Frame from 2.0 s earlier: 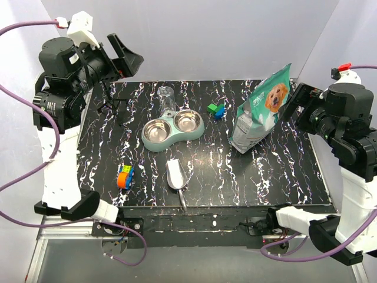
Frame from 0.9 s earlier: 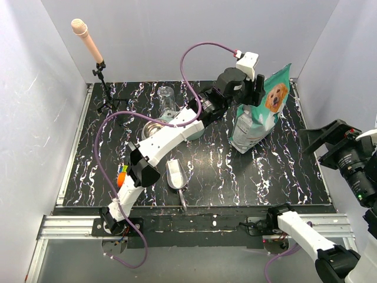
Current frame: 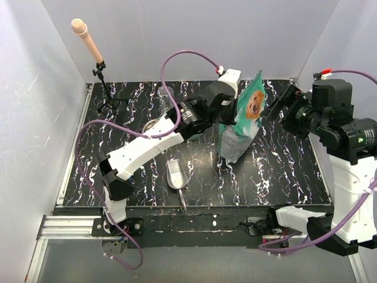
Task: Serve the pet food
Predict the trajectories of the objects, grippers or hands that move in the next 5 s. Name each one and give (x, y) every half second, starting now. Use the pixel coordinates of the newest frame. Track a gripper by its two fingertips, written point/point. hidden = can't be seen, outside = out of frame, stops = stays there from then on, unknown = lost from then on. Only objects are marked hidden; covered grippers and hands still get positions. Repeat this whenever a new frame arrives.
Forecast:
teal pet food bag: (241, 121) (230, 133) stops
robot's left gripper: (236, 113)/(237, 113) (235, 126)/(237, 126) (231, 101)/(244, 101) (232, 101)/(245, 100) (236, 102)/(244, 101) (238, 100)/(240, 99) (241, 100)/(242, 100) (240, 103)/(241, 103) (240, 105)/(241, 104) (238, 107)/(242, 106) (239, 102)/(240, 102)
robot's right gripper: (262, 113)/(281, 125) (244, 115)/(256, 125) (251, 111)/(262, 121) (248, 109)/(257, 117) (243, 111)/(252, 118) (241, 109)/(249, 116) (245, 102)/(252, 109) (248, 97)/(253, 103) (247, 105)/(249, 106) (244, 105)/(244, 105) (243, 103)/(243, 103)

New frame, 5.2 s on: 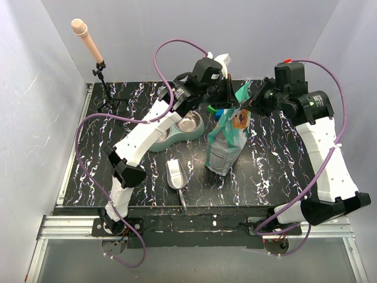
robot's left gripper: (238, 104)/(239, 104) (237, 106)/(241, 105) (234, 108)/(240, 107) (243, 107)/(244, 107) (242, 106)/(243, 106) (237, 103)/(238, 103) (237, 98)/(238, 98) (237, 97)/(238, 97) (237, 98)/(238, 98) (235, 97)/(237, 96) (234, 97)/(235, 97)
robot's right gripper: (242, 106)/(242, 106) (242, 105)/(242, 105) (240, 101)/(240, 101) (244, 100)/(248, 103) (244, 106)/(246, 107) (244, 111)/(244, 111) (244, 105)/(248, 107) (244, 101)/(250, 105) (241, 107)/(242, 108) (236, 110)/(236, 110) (248, 117)/(248, 117)

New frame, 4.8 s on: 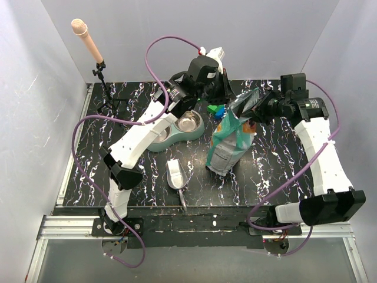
teal pet food bag: (233, 133) (236, 134) (259, 141) (279, 150) (262, 159) (262, 159) (261, 160) (257, 156) (246, 152) (248, 153) (250, 153)
robot's left gripper: (234, 97)/(235, 97) (234, 98)/(235, 98) (223, 99)/(235, 99) (184, 120)/(204, 123) (205, 142)/(221, 142) (211, 154)/(228, 160) (224, 150)/(233, 154) (224, 138)/(226, 138) (185, 121)/(201, 123) (196, 145)/(198, 145) (223, 174)/(225, 172)
robot's right gripper: (244, 115)/(244, 115) (255, 120)/(255, 120) (286, 118)/(286, 118) (259, 130)/(259, 130) (240, 146)/(240, 146) (239, 148)/(239, 148) (242, 148)/(242, 148) (245, 139)/(245, 139) (235, 132)/(235, 132) (240, 132)/(240, 132) (241, 133)/(241, 133)

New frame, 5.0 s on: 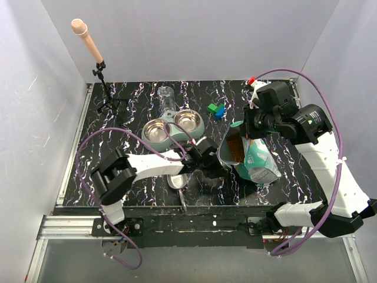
teal pet food bag: (250, 153) (263, 149) (258, 149) (250, 153) (254, 152) (252, 157) (250, 160) (248, 167) (247, 164) (251, 164) (254, 165)
robot's left gripper: (224, 175)/(226, 173) (253, 163)/(254, 162) (236, 156)/(239, 154) (179, 156)/(193, 154) (157, 182)/(171, 179) (160, 184)/(173, 180) (161, 181)/(174, 177) (160, 181)/(175, 177) (161, 182)/(173, 178) (174, 169)/(188, 166) (167, 174)/(181, 172)
robot's right gripper: (241, 133)/(241, 133) (251, 132)/(251, 132) (246, 133)/(246, 133) (217, 152)/(217, 152) (231, 147)/(231, 147) (226, 154)/(226, 154) (223, 157)/(223, 157) (219, 165)/(219, 165) (223, 160)/(223, 160) (234, 161)/(234, 161) (239, 158)/(239, 158)

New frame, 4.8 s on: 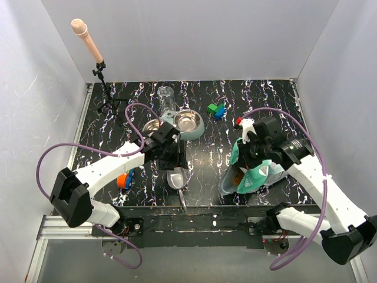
teal pet food bag: (252, 170) (257, 153) (260, 152) (261, 152) (260, 153) (259, 155) (260, 156) (260, 156) (260, 156) (260, 155) (259, 152)
metal scoop: (177, 179) (177, 179) (183, 170) (185, 166) (186, 166) (186, 166) (186, 166) (186, 166) (188, 162) (199, 147) (205, 152)
robot's left gripper: (174, 169)/(187, 167) (160, 177)/(172, 174) (173, 169)/(175, 170) (175, 160)/(186, 162) (167, 164)/(182, 162) (168, 183)/(178, 174) (178, 189)/(185, 180) (184, 185)/(189, 180) (187, 184)/(189, 183) (186, 167)/(190, 167) (187, 169)/(191, 169)
robot's right gripper: (238, 164)/(238, 164) (238, 140)/(238, 140) (242, 137)/(242, 137) (243, 140)/(243, 140) (241, 142)/(241, 142) (240, 144)/(240, 144) (241, 146)/(241, 146) (241, 147)/(241, 147) (241, 147)/(241, 147) (243, 143)/(243, 143) (238, 136)/(238, 136)

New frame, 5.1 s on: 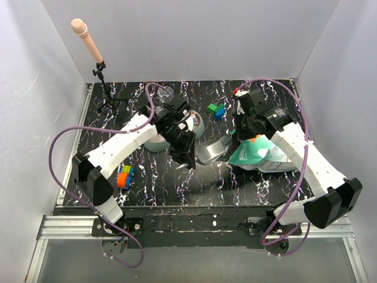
teal pet food bag: (259, 152) (250, 153) (251, 152) (253, 150) (256, 149) (254, 149) (253, 149) (254, 148) (258, 146) (260, 146) (258, 143)
metal scoop: (206, 154) (213, 154) (222, 154) (231, 153) (238, 153) (232, 151) (225, 150) (220, 149) hidden (242, 146) (237, 145)
robot's left gripper: (192, 169)/(195, 169) (203, 168)/(206, 167) (201, 177)/(205, 176) (223, 175)/(226, 173) (229, 162)/(231, 161) (217, 161)/(219, 160) (215, 156)/(217, 154) (216, 159)/(219, 156) (240, 158)/(242, 155) (235, 154)/(237, 151) (225, 152)/(227, 149)
robot's right gripper: (238, 137)/(238, 137) (224, 141)/(224, 141) (219, 142)/(219, 142) (227, 150)/(227, 150) (238, 139)/(238, 139) (243, 139)/(243, 139) (243, 137)/(243, 137) (231, 136)/(231, 136) (238, 141)/(238, 141) (248, 137)/(248, 137) (252, 134)/(252, 134)

